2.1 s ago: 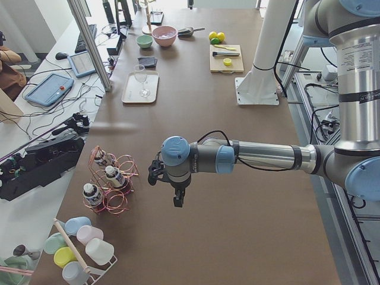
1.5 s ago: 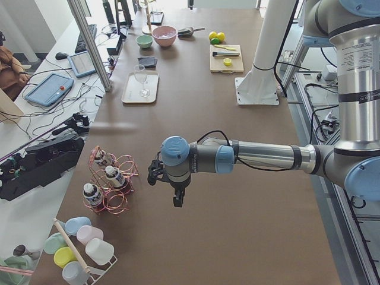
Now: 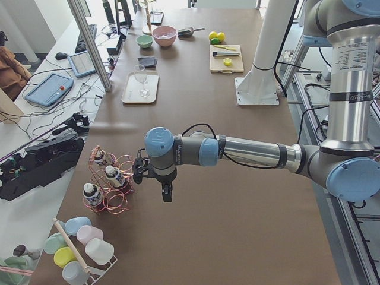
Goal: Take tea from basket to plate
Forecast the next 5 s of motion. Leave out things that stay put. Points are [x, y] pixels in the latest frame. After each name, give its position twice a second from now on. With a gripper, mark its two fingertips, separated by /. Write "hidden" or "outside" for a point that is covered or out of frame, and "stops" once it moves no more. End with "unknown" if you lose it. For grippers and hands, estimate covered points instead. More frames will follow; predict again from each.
robot's left gripper: [169, 198]/[169, 177] [158, 180]/[150, 162] [151, 164]/[133, 153] [130, 161]/[108, 155] [118, 163]/[95, 157] [111, 166]/[88, 160] [108, 162]/[86, 157] [105, 161]/[83, 157] [104, 162]/[86, 158] [101, 164]/[89, 161] [98, 163]/[92, 162]
robot's right gripper: [191, 6]/[190, 1] [191, 7]/[189, 3] [187, 11]/[186, 8] [178, 9]/[178, 5] [175, 10]/[175, 6] stops

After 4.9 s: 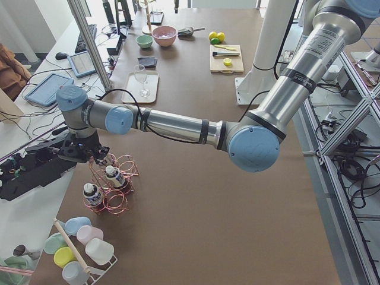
copper wire basket: [112, 183] [132, 162] [152, 140] [170, 118] [189, 96] [198, 83] [200, 81] [200, 79] [197, 79] [194, 79] [191, 80]
tea bottle with white cap: [104, 160] [122, 142] [141, 123] [160, 103] [178, 82] [189, 70] [190, 68] [191, 66] [189, 66] [186, 67] [183, 68]
tea bottle with white cap: [118, 179] [138, 157] [158, 135] [177, 113] [196, 90] [205, 78] [206, 76] [206, 74] [203, 74] [200, 74] [198, 76]
tea bottle with white cap: [94, 197] [116, 175] [137, 153] [159, 129] [180, 104] [191, 91] [193, 89] [194, 88] [190, 88] [187, 87] [184, 87]
robot's left gripper: [98, 163]/[92, 162] [100, 153]/[94, 152] [132, 117]/[126, 116] [166, 88]/[161, 87] [186, 64]/[181, 65] [198, 46]/[193, 46] [201, 48]/[197, 48] [196, 53]/[193, 54] [191, 53]/[188, 54] stops
robot's right gripper: [175, 13]/[174, 9] [175, 13]/[174, 9] [175, 13]/[174, 9] [175, 13]/[174, 9] [175, 16]/[172, 13] [176, 19]/[170, 17] [176, 25]/[168, 23] [174, 35]/[163, 32] [172, 37]/[160, 33] [175, 42]/[163, 38] [177, 41]/[164, 37]

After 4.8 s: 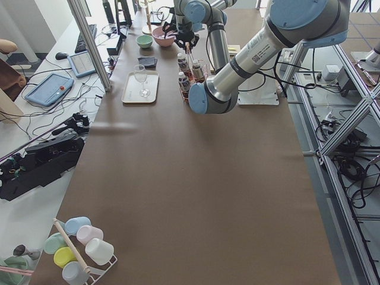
tea bottle with white cap: [184, 67] [182, 70] [184, 69] [186, 68] [187, 69] [187, 69] [188, 69] [188, 69] [188, 66] [187, 63] [184, 56]
robot's left gripper: [190, 54]/[186, 54] [192, 53]/[188, 53] [193, 54]/[189, 54] [195, 53]/[191, 53] [197, 52]/[193, 53] stops
robot's right gripper: [176, 42]/[164, 38] [179, 41]/[167, 38] [182, 45]/[169, 42] [185, 47]/[172, 45] [189, 51]/[177, 50] [191, 56]/[179, 55] [191, 58]/[180, 57] [189, 59]/[182, 58] [188, 59]/[183, 58] [186, 53]/[181, 52] [181, 39]/[176, 39]

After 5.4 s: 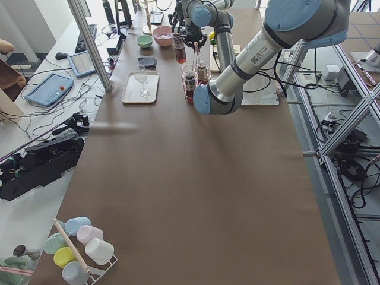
copper wire basket: [197, 80] [192, 81] [187, 82] [182, 84] [173, 105] [163, 125] [154, 145] [142, 159] [131, 172] [119, 180] [115, 182]
tea bottle with white cap: [180, 49] [166, 53] [153, 57] [140, 60] [140, 63] [141, 65] stops
tea bottle with white cap: [202, 76] [198, 77] [193, 78] [188, 81] [179, 101] [169, 121] [160, 140] [149, 155] [138, 168] [125, 175] [122, 178]
tea bottle with white cap: [191, 87] [185, 88] [180, 90] [173, 93] [161, 114] [149, 135] [137, 155] [125, 171] [114, 186] [101, 194] [98, 197]
robot's left gripper: [199, 52]/[195, 53] [198, 52]/[195, 53] [192, 54]/[188, 55] [184, 57]/[180, 57] [171, 65]/[167, 66] [157, 87]/[152, 87] [143, 119]/[138, 119] [126, 142]/[121, 142] [115, 153]/[110, 153] [107, 157]/[101, 157] [109, 160]/[90, 160]
robot's right gripper: [176, 32]/[172, 32] [162, 36]/[158, 35] [143, 41]/[139, 39] [137, 47]/[134, 45] [139, 53]/[136, 51] [141, 56]/[138, 53] [142, 56]/[137, 52] [143, 53]/[134, 46] [140, 44]/[131, 38] [148, 34]/[139, 31] [160, 19]/[157, 19]

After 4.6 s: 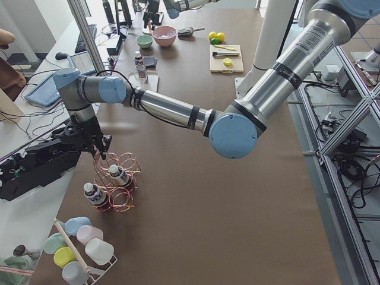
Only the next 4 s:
robot's left gripper: [104, 159]/[98, 159] [110, 159]/[88, 160] [108, 151]/[85, 152] [130, 136]/[108, 134] [168, 149]/[149, 141] [191, 182]/[175, 168] [213, 222]/[203, 200] [214, 228]/[205, 206] [205, 219]/[200, 198]
robot's right gripper: [151, 30]/[144, 28] [162, 16]/[160, 17] [174, 14]/[174, 14] [180, 15]/[182, 13] [188, 12]/[190, 7] [194, 9]/[194, 4] stops

